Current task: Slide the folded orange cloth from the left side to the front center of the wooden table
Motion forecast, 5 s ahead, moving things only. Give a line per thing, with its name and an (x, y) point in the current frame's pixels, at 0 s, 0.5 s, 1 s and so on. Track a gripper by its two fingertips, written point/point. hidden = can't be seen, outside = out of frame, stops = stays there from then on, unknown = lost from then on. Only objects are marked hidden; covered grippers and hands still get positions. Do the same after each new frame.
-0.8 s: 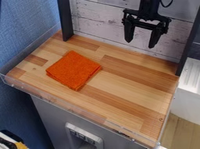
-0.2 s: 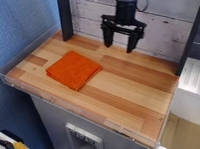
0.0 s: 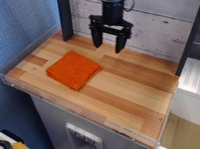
folded orange cloth: (73, 70) (73, 70) (73, 70) (73, 70) (73, 70) (79, 73) (84, 75) (91, 79) (102, 88) (104, 90) (104, 90)
black robot gripper: (97, 48)/(117, 53) (78, 48)/(97, 54) (67, 52)/(83, 57) (70, 58)/(79, 61) (72, 65)/(75, 66) (77, 70)/(80, 70) (83, 74)/(86, 74) (90, 79)/(93, 80) (103, 88)/(106, 89) (105, 88)/(109, 89) (100, 83)/(115, 88)

